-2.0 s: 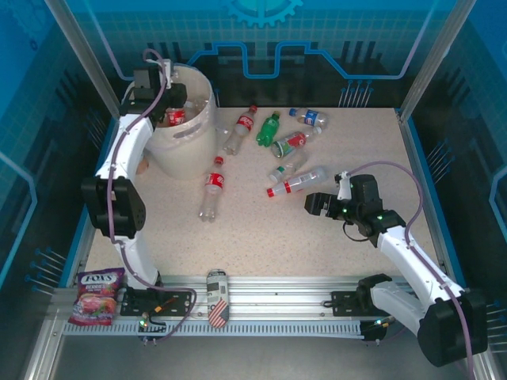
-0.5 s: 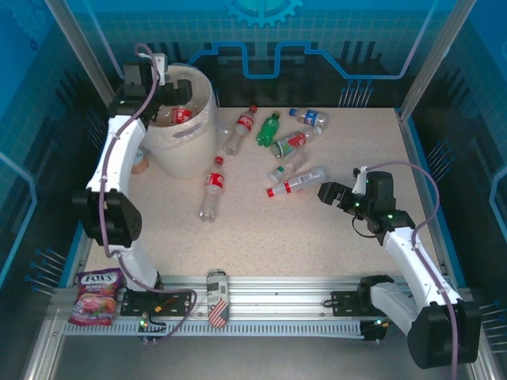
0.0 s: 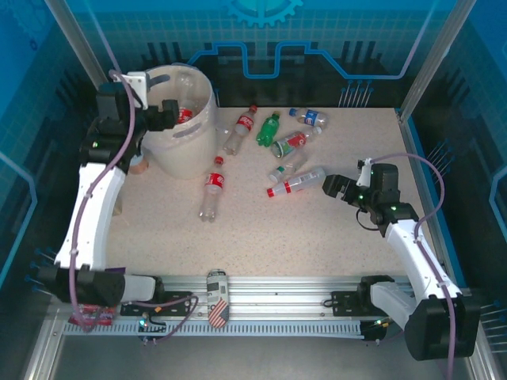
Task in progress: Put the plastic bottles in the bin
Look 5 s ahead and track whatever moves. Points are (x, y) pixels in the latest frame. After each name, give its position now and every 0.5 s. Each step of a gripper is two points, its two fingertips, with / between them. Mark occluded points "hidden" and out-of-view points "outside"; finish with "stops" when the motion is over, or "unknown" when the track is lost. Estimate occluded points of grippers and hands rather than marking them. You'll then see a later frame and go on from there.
clear cola bottle with red label: (212, 189) (212, 189) (213, 189) (215, 190) (228, 192) (231, 192) (235, 192) (243, 174) (212, 110) (164, 61) (159, 79)
robot's left gripper: (136, 104)/(171, 104) (172, 160)/(204, 164) (199, 187)/(224, 190) (205, 199)/(223, 200) (212, 204)/(234, 207) (224, 178)/(248, 182) (231, 183)/(248, 186) (240, 178)/(254, 181) (226, 98)/(240, 100) (147, 47)/(162, 44) (153, 66)/(167, 67)

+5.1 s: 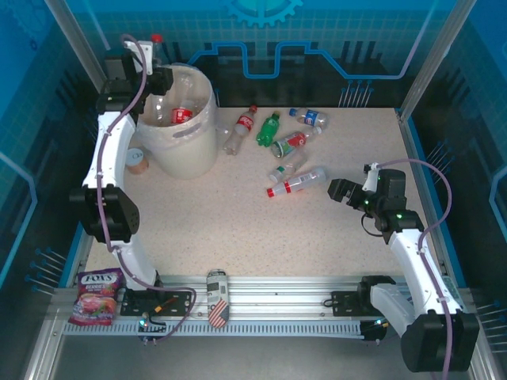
clear cola bottle with red label: (160, 83) (161, 101) (160, 122) (159, 129) (159, 131) (160, 133) (160, 134) hidden (160, 134) stops
clear cola bottle with red label: (182, 110) (182, 110) (183, 112) (181, 112) (177, 114) (173, 116) (170, 118) hidden (170, 118) stops
robot's left gripper: (152, 71)/(167, 72) (158, 97)/(171, 99) (149, 94)/(177, 97) (159, 83)/(178, 85) (172, 96)/(188, 96) (166, 104)/(184, 104) (155, 95)/(182, 97) (159, 85)/(191, 92) (220, 153)/(244, 162) (236, 191)/(259, 196) (236, 187)/(260, 191)
robot's right gripper: (333, 185)/(356, 193) (332, 184)/(355, 192) (331, 181)/(353, 189) (331, 181)/(353, 190) (331, 181)/(353, 190) (330, 182)/(352, 190) (330, 182)/(352, 190) (323, 183)/(343, 191) (316, 177)/(334, 185) (308, 176)/(326, 187) (303, 166)/(321, 177)

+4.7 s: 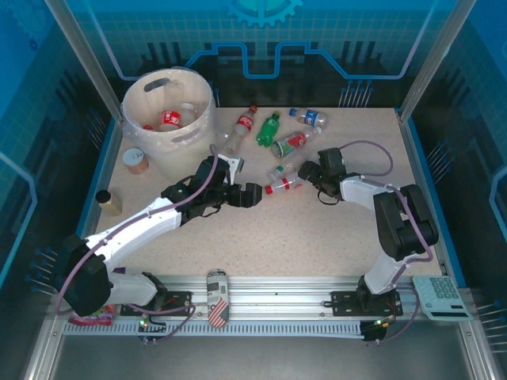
red-capped bottle with white label: (295, 180) (293, 180) (294, 187) (292, 183) (289, 183) (285, 188) (282, 192) (273, 193) (271, 194) (270, 193) (262, 162)
robot's left gripper: (235, 188)/(259, 192) (236, 188)/(260, 191) (237, 188)/(260, 192) (235, 200)/(258, 196) (233, 198)/(255, 191) (233, 197)/(254, 191) (233, 194)/(254, 186) (248, 190)/(261, 176) (263, 187)/(269, 178) (263, 186)/(267, 180) (264, 162)/(270, 159)
robot's right gripper: (305, 172)/(323, 183) (306, 166)/(323, 177) (318, 168)/(338, 174) (304, 189)/(323, 172) (300, 187)/(309, 165) (298, 204)/(303, 190) (297, 206)/(300, 196) (283, 212)/(288, 202) (281, 213)/(286, 202) (277, 218)/(289, 194) (295, 196)/(316, 177)

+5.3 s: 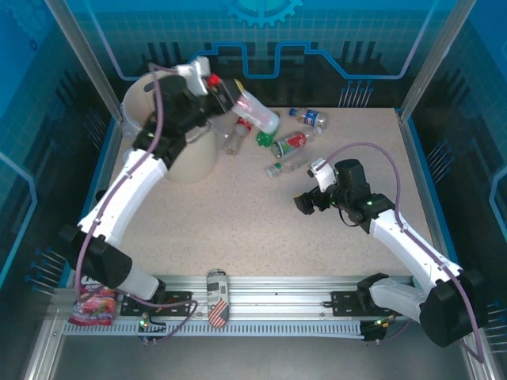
red-capped bottle with white label: (246, 104) (151, 70) (166, 95) (179, 104) (181, 114) stops
robot's left gripper: (234, 89)/(240, 87) (134, 51)/(143, 48) (157, 84)/(165, 82) (176, 94)/(183, 93) (173, 104)/(196, 101) (165, 97)/(190, 94) (165, 92)/(195, 96) (222, 106)/(250, 121) (267, 146)/(287, 160) (270, 162)/(290, 174) (269, 165)/(285, 174)
robot's right gripper: (298, 196)/(320, 180) (300, 198)/(323, 182) (303, 200)/(327, 185) (304, 202)/(327, 187) (304, 203)/(327, 188) (304, 201)/(329, 188) (315, 186)/(342, 180) (322, 184)/(349, 182) (328, 188)/(353, 189) stops

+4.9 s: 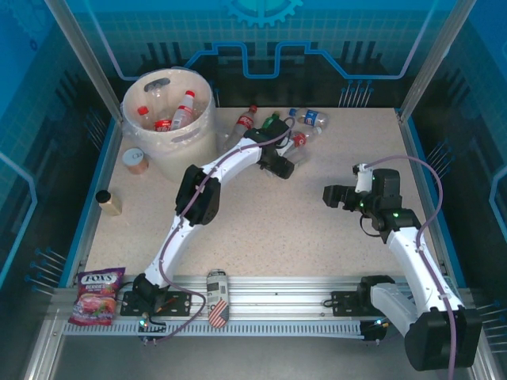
red-capped bottle with white label: (182, 116) (182, 116) (182, 116) (182, 116) (182, 116) (181, 117) (180, 118) (180, 118) (180, 119) (173, 123) (166, 125)
small clear bottle with green marking: (288, 163) (288, 160) (297, 154) (266, 109) (185, 82) (174, 87) (183, 100) (189, 108) (192, 112) (195, 112) (196, 112)
robot's left gripper: (268, 164)/(285, 174) (271, 169)/(281, 175) (280, 167)/(289, 173) (247, 124)/(258, 129) (165, 107)/(178, 107) (174, 120)/(185, 120) (174, 122)/(193, 120) (175, 117)/(194, 116) (179, 105)/(196, 103) (183, 119)/(198, 117) (170, 93)/(190, 92)

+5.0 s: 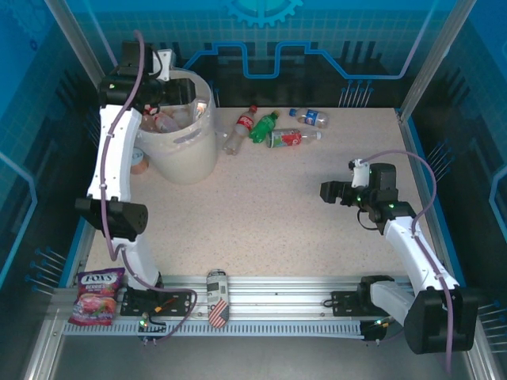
clear cola bottle with red label: (241, 130) (241, 130) (241, 130) (241, 130) (238, 130) (236, 130) (233, 139) (237, 164) (243, 177) (246, 182) (246, 182)
robot's left gripper: (172, 93)/(191, 92) (205, 92)/(228, 100) (259, 131)/(278, 142) (237, 135)/(258, 141) (229, 139)/(250, 144) (228, 146)/(246, 150) (229, 152)/(243, 155) (232, 184)/(247, 188) (225, 196)/(251, 201) (236, 171)/(260, 176) (241, 177)/(255, 180)

